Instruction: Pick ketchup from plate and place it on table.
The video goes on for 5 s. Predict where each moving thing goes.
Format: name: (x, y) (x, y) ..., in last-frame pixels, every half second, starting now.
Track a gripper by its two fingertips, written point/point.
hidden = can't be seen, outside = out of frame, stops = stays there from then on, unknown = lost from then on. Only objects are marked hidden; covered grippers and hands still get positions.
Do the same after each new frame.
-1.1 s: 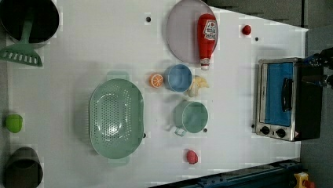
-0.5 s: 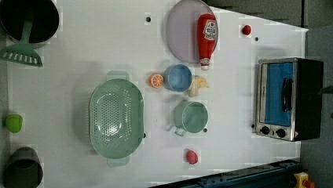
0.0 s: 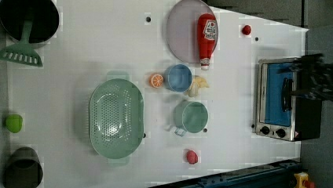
red ketchup bottle: (207, 38) (207, 38) (207, 38) (207, 38) (207, 38) (207, 38) (211, 36) (219, 41) (262, 41) (284, 62) (250, 91)
black robot gripper: (277, 72)/(290, 93) (235, 67)/(251, 81) (217, 57)/(233, 65) (204, 52)/(219, 58) (194, 42)/(211, 46) (193, 38)/(208, 41) (199, 36)/(211, 38) (207, 41)/(220, 44) (247, 40)/(264, 43) (267, 60)/(284, 62) (237, 89)/(252, 92)

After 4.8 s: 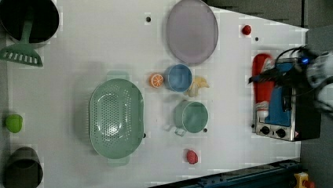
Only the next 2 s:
red ketchup bottle: (263, 84) (231, 102) (217, 106) stops
black robot gripper: (249, 81)/(265, 84) (220, 101)/(233, 104) (216, 101)/(231, 107) (259, 83)/(273, 96) (322, 69)/(328, 92)

